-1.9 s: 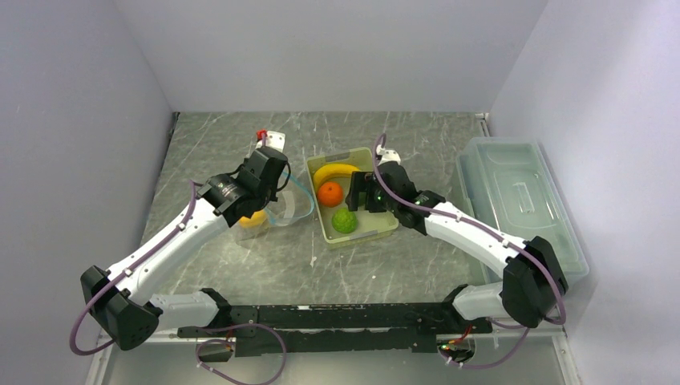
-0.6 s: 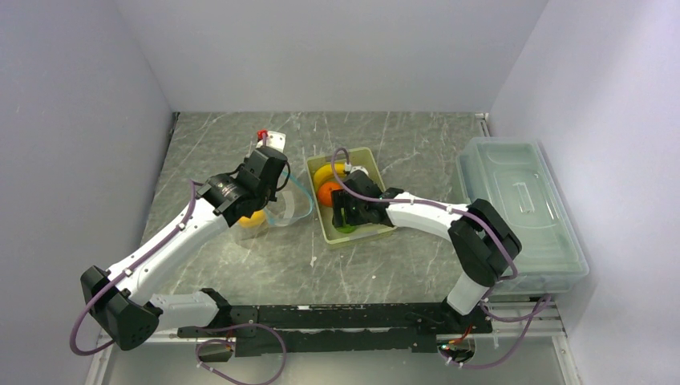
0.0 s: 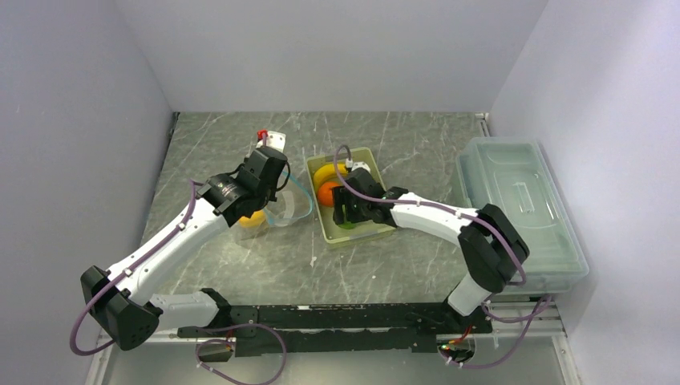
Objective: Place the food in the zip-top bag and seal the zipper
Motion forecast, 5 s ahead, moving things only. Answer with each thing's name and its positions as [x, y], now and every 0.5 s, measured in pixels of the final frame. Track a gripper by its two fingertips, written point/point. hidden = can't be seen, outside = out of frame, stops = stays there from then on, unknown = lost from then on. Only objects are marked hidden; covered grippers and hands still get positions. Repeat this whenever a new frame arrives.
clear zip-top bag: [274, 207] [274, 207] [274, 207] [274, 207] [274, 207] [272, 205] [270, 203] [270, 204] [269, 205] [270, 203] [276, 188]
yellow bell pepper: [253, 217] [253, 217] [253, 217] [253, 217] [252, 217] [249, 217] [244, 217] [242, 217] [241, 216] [242, 214] [254, 200]
light green round fruit: [345, 218] [349, 199] [331, 188] [308, 184] [289, 190] [284, 191] hidden [272, 207] [264, 213] [263, 213] [275, 202]
robot's left gripper: [263, 184]/[263, 184] [264, 185]/[264, 185] [264, 185]/[264, 185] [265, 185]/[265, 185] [265, 186]/[265, 186] [266, 187]/[266, 187] [266, 187]/[266, 187] [266, 187]/[266, 187] [264, 187]/[264, 187] [262, 185]/[262, 185] [261, 161]/[261, 161]
robot's right gripper: [336, 217]/[357, 214] [339, 203]/[361, 200] [327, 198]/[348, 193] [302, 190]/[322, 184] [281, 192]/[300, 187] [273, 191]/[292, 190] [270, 182]/[290, 183] [265, 180]/[290, 182] [269, 187]/[294, 186] [292, 185]/[318, 181] [309, 185]/[337, 180]

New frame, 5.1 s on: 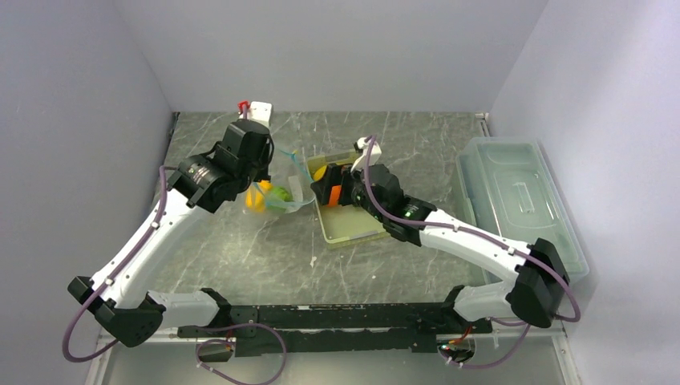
clear zip-top bag: [278, 183] [280, 191] [276, 209] [274, 213] [272, 216] [273, 201] [272, 192] [274, 200] [276, 206] stops
yellow bell pepper: [257, 196] [274, 206] [277, 209] [266, 213] [255, 216] [254, 209] [275, 195] [273, 199] stops
light green round fruit: [278, 199] [288, 207] [290, 217] [279, 226] [268, 233] [262, 228] [268, 219] [269, 224] stops
robot's left gripper: [260, 162]/[260, 162] [254, 170]/[254, 170] [243, 212]/[243, 212] [236, 145]/[236, 145] [252, 206]/[252, 206] [257, 178]/[257, 178] [250, 167]/[250, 167] [253, 172]/[253, 172] [257, 180]/[257, 180] stops
robot's right gripper: [313, 184]/[341, 179] [323, 177]/[352, 172] [326, 183]/[355, 178] [328, 182]/[358, 176] [328, 182]/[357, 177] [328, 183]/[357, 177] [329, 184]/[358, 178] [341, 180]/[371, 178] [333, 181]/[362, 178] [325, 185]/[352, 182] [321, 195]/[347, 191]

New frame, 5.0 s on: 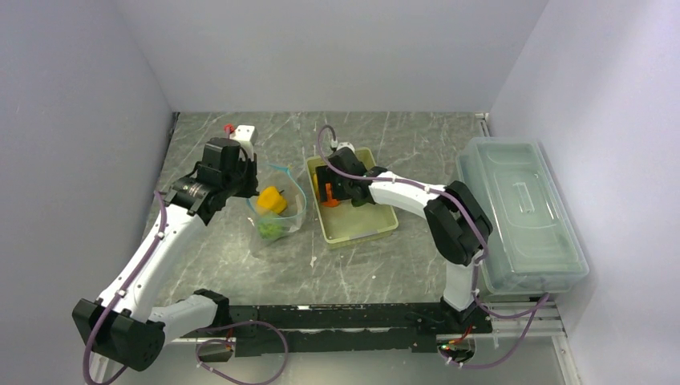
orange: [330, 194] [331, 194] [336, 185] [321, 183] [307, 181] [292, 181] [277, 190] [274, 190] [277, 196] [280, 204] [280, 206]
robot's right gripper: [321, 196]/[347, 192] [324, 197]/[344, 195] [326, 188]/[347, 185] [324, 181]/[346, 176] [306, 188]/[327, 178] [288, 193]/[308, 179] [270, 201]/[289, 187] [269, 197]/[289, 185] [268, 199]/[291, 187] [268, 201]/[294, 186] [285, 189]/[313, 174]

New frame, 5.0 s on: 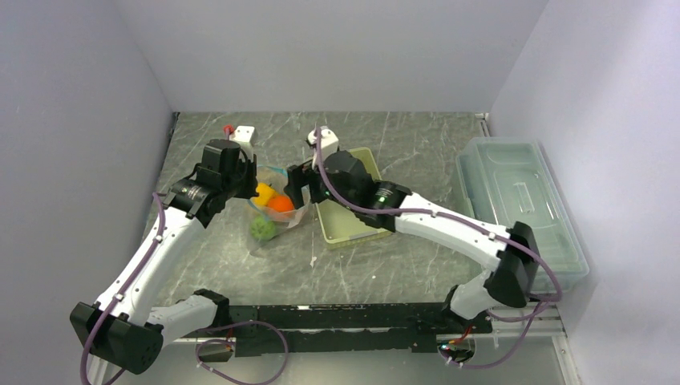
dark green avocado: hidden hidden hidden [362, 195] [362, 195] [362, 195] [362, 195] [361, 194] [360, 185] [348, 172] [321, 169]
robot's right gripper: [286, 188]/[314, 174] [308, 175]/[339, 163] [334, 173]/[364, 169] [346, 180]/[373, 184] [348, 182]/[372, 188] [352, 188]/[375, 194] [355, 189]/[373, 194] [356, 189]/[371, 193] [356, 181]/[372, 184] [340, 172]/[356, 172] [313, 179]/[328, 172]

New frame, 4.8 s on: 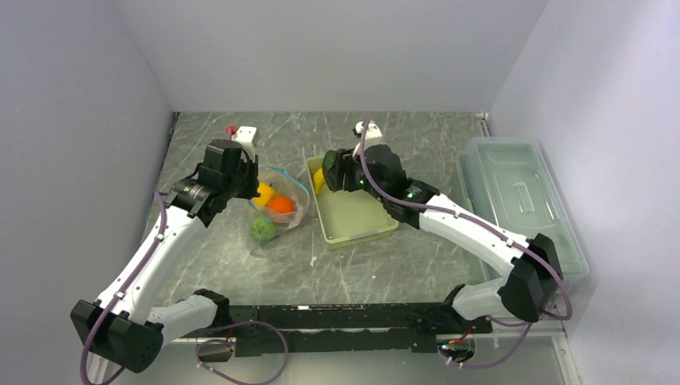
dark green avocado: [333, 166] [303, 173] [280, 181] [275, 192] [270, 204] [274, 213] [279, 218] stops
robot's right gripper: [327, 172]/[342, 168] [295, 184]/[308, 176] [277, 189]/[290, 179] [272, 199]/[284, 190] [264, 212]/[276, 202] [261, 216]/[279, 201] [272, 205]/[293, 189] [296, 182]/[322, 170] [326, 171]/[355, 167] [325, 167]/[354, 172] [326, 167]/[350, 177]

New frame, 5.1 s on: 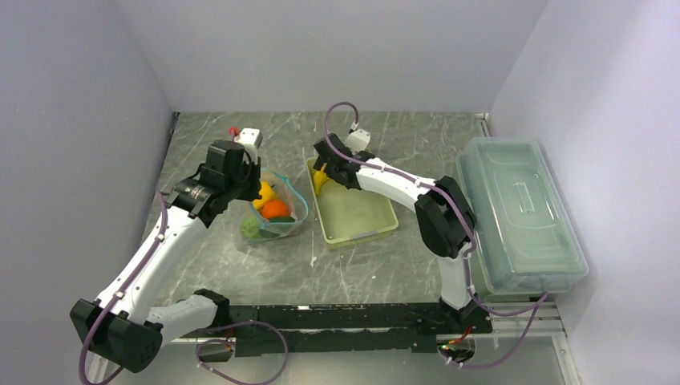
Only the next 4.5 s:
yellow banana bunch: [336, 173] [336, 173] [334, 173] [336, 175] [338, 175] [341, 173] [341, 169] [335, 173] [324, 185] [311, 201]
robot's right gripper: [324, 164]/[347, 176] [320, 164]/[340, 175] [320, 167]/[337, 176] [326, 171]/[335, 176] [332, 174]/[341, 179] [335, 168]/[345, 173] [333, 173]/[343, 175] [329, 174]/[339, 172] [324, 198]/[330, 192] [318, 216]/[320, 210]

